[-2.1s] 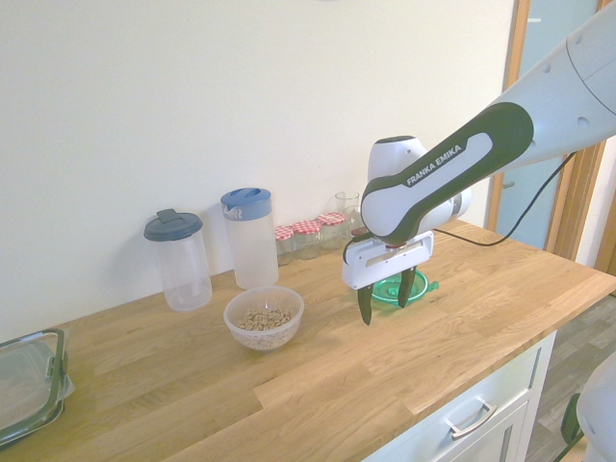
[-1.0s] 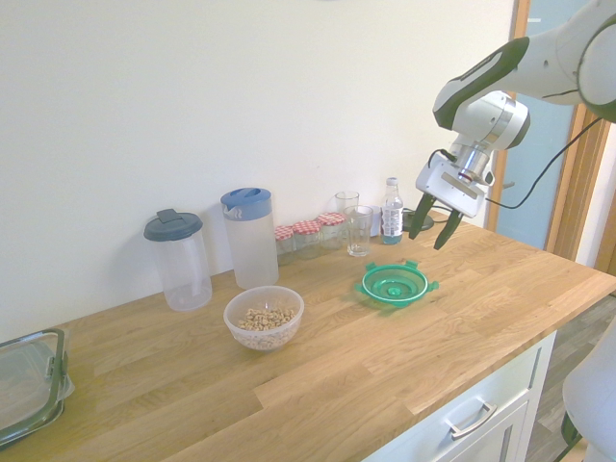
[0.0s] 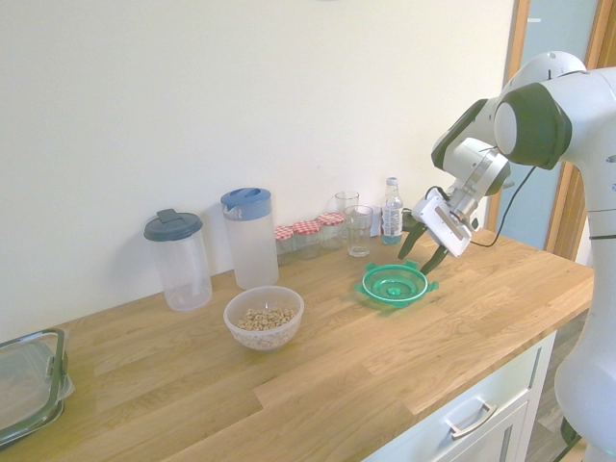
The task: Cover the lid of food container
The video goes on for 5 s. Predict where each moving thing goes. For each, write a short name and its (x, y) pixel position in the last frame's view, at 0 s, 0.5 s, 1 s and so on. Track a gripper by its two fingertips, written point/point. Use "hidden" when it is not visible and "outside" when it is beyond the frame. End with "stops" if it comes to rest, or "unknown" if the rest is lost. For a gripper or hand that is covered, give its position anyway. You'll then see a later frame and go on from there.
green plastic lid: (395, 285) (395, 285) (395, 285) (395, 284) (396, 282) (397, 279) (394, 245) (370, 211) (336, 218) (336, 227) (289, 245)
robot gripper: (400, 259)/(421, 275) (394, 264)/(415, 280) (399, 267)/(417, 281) (403, 273)/(415, 283) (406, 276)/(414, 282) (409, 278)/(413, 281) (405, 237)/(409, 238) (380, 196)/(386, 193) (341, 196)/(346, 191) (333, 208)/(338, 197) (279, 236)/(283, 224)

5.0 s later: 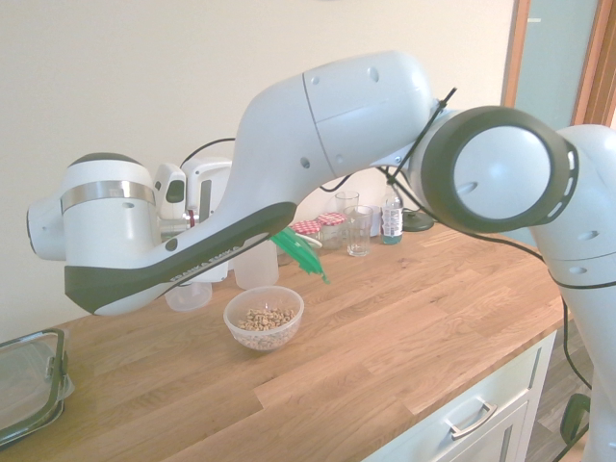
green plastic lid: (289, 245) (281, 264) (277, 273) (273, 272) (274, 274) (275, 277) (267, 282) (263, 288) (260, 295) (261, 301) (258, 308)
robot gripper: (279, 236)/(283, 224) (266, 258)/(270, 247) (260, 269)/(265, 258) (255, 270)/(260, 259) (257, 272)/(262, 261) (259, 275)/(263, 263) (252, 281)/(256, 270) (245, 290)/(249, 275) (235, 303)/(240, 274) (222, 320)/(230, 270) (202, 324)/(223, 270)

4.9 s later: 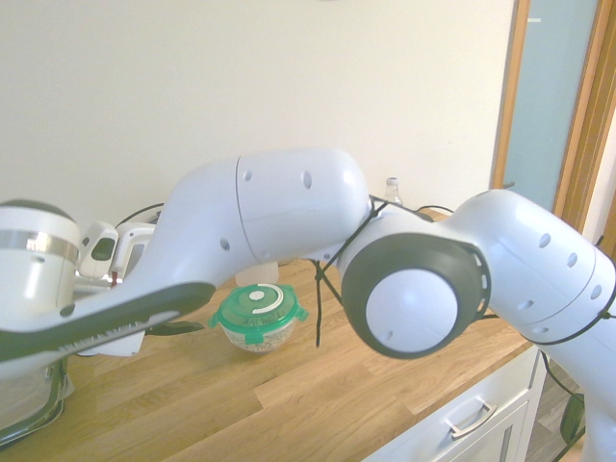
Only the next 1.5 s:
robot gripper: (205, 327)/(223, 272) (185, 303)/(220, 257) (176, 273)/(221, 250) (252, 264)/(291, 247)

